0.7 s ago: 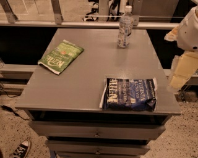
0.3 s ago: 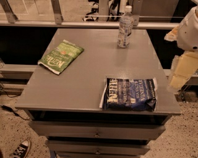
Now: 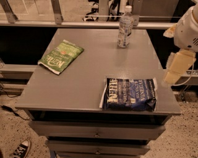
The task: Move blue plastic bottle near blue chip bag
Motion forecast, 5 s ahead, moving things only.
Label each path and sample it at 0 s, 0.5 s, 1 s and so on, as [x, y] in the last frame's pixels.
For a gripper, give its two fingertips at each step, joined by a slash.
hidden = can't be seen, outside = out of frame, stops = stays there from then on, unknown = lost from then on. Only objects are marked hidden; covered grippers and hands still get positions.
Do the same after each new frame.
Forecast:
robot gripper with yellow fingers: [166, 84]/[164, 34] [154, 67]/[162, 23] [144, 53]/[158, 16] [136, 42]/[154, 11] [131, 34]/[151, 8] [129, 29]/[150, 9] [125, 29]/[147, 11] [121, 30]/[143, 13] [118, 31]/[139, 15] [119, 31]/[136, 17] [120, 28]/[126, 20]

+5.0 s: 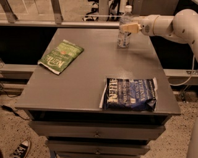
clear plastic water bottle: [125, 28] [127, 24] [130, 20] [133, 20] [132, 29] [132, 38] [131, 45] [130, 52] [128, 58] [126, 59] [126, 60]
robot gripper with yellow fingers: [120, 28]/[126, 20] [122, 24]/[126, 18] [126, 20]/[129, 15] [128, 21]/[132, 15] [128, 30]/[132, 23] [128, 39]/[132, 32] [127, 48]/[131, 38] [127, 55]/[130, 44] [125, 63]/[128, 50] [123, 64]/[127, 50] [123, 64]/[126, 51]

